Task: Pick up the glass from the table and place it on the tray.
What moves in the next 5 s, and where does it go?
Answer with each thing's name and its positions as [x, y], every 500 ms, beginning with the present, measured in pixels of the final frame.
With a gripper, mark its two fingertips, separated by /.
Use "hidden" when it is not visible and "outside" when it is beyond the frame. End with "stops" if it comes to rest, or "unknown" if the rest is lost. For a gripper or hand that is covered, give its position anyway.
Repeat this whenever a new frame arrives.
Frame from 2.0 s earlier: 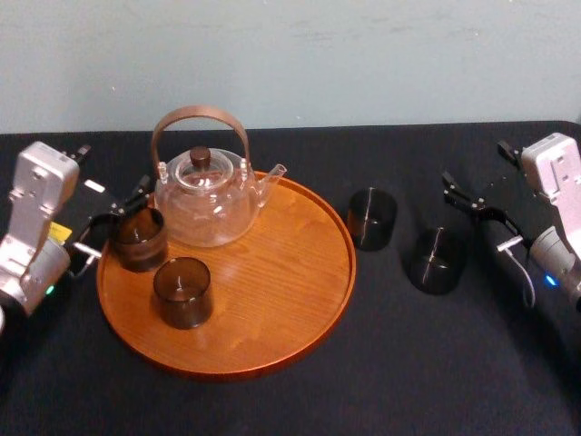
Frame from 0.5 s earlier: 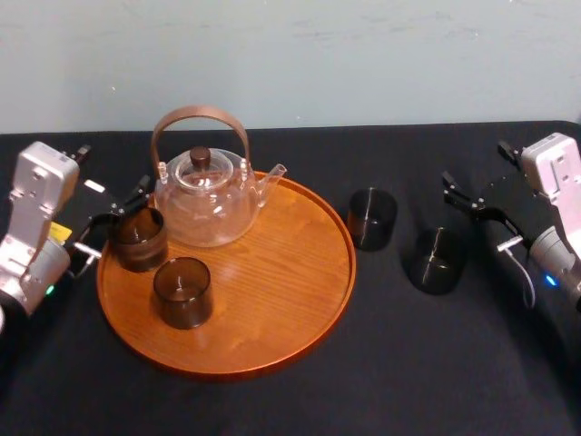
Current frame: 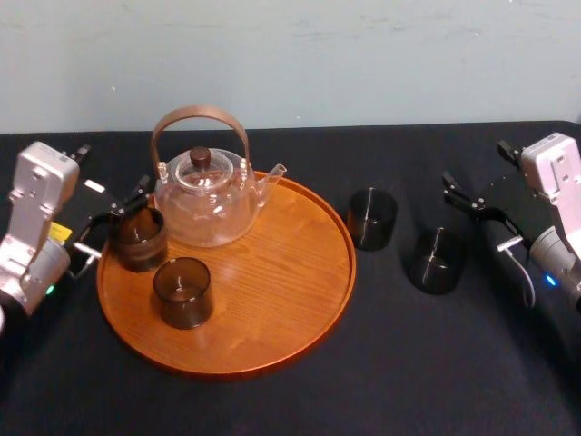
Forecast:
robot's right gripper: [449, 172]/[500, 145] [446, 175]/[496, 147] [450, 184]/[499, 155] [456, 206]/[500, 172] [451, 237]/[488, 197] [448, 254]/[483, 213] [445, 263]/[478, 222] [447, 271]/[479, 230] [448, 282]/[479, 241] [447, 286]/[478, 247] [438, 280]/[469, 245]

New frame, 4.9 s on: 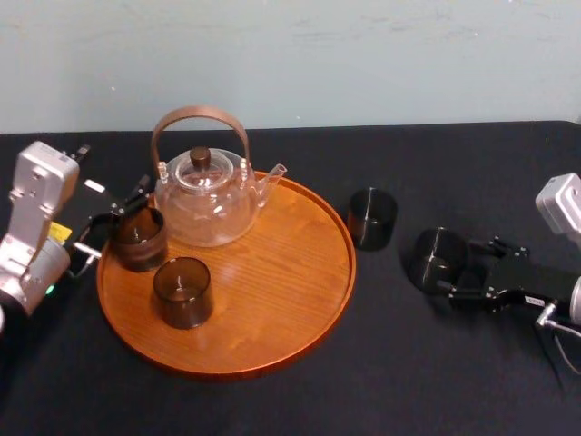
smoky glass cup: [438, 261] [438, 261] [438, 261] [437, 261] [436, 262] [435, 260] [418, 253] [380, 255] [340, 267] [313, 279] [301, 282]
robot's right gripper: [440, 281]/[471, 246] [432, 275]/[464, 242] [419, 269]/[451, 237] [415, 269]/[446, 236] [417, 267]/[445, 237] [415, 265]/[443, 235] [397, 262]/[421, 227] [362, 265]/[383, 226] [319, 283]/[336, 238] [294, 297]/[310, 250] [284, 299]/[300, 253]

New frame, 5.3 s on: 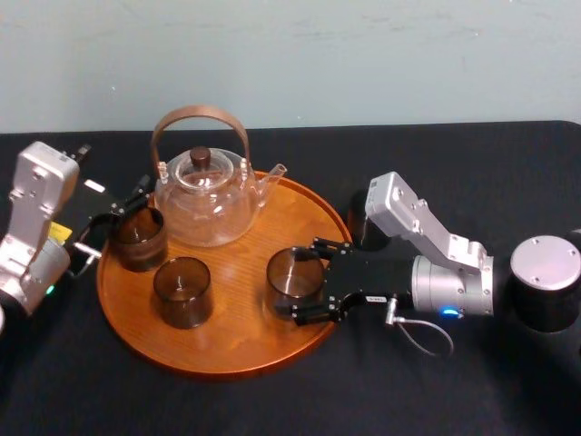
smoky glass cup: [294, 283] [283, 286] [283, 292] [281, 298] stops
robot's right gripper: [276, 300]/[292, 254] [265, 303]/[281, 257] [265, 310]/[281, 265] [266, 313]/[282, 268] [266, 316]/[283, 266] [267, 315]/[284, 266] [299, 313]/[316, 264] [339, 285]/[359, 238] [368, 242]/[397, 204] [385, 224]/[418, 192] [384, 235]/[417, 204]

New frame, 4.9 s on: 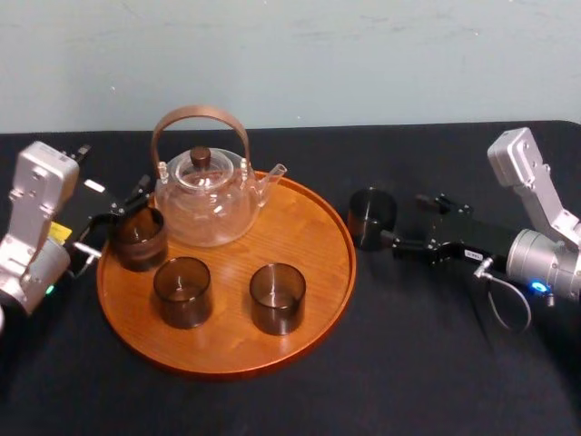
smoky glass cup: [371, 219] [371, 219] [371, 219] [372, 218] [373, 216] [374, 215] [374, 214] [382, 192] [359, 183] [334, 195] [316, 208]
robot's right gripper: [384, 233]/[418, 202] [381, 232]/[414, 203] [368, 227]/[400, 199] [361, 221]/[394, 195] [358, 218]/[391, 192] [360, 216]/[389, 193] [360, 216]/[390, 193] [370, 194]/[400, 170] [348, 187]/[374, 156] [315, 203]/[338, 170] [304, 215]/[327, 183]

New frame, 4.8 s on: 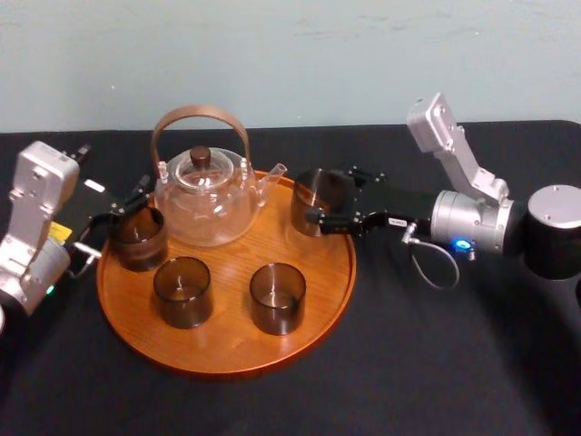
smoky glass cup: [319, 203] [313, 216] [310, 223] stops
robot's right gripper: [308, 209]/[330, 177] [300, 224]/[323, 192] [298, 230]/[321, 198] [298, 231]/[322, 199] [298, 233]/[323, 197] [302, 234]/[327, 198] [333, 233]/[358, 196] [368, 207]/[399, 174] [398, 183]/[438, 159] [400, 196]/[440, 173] [400, 195]/[440, 173]

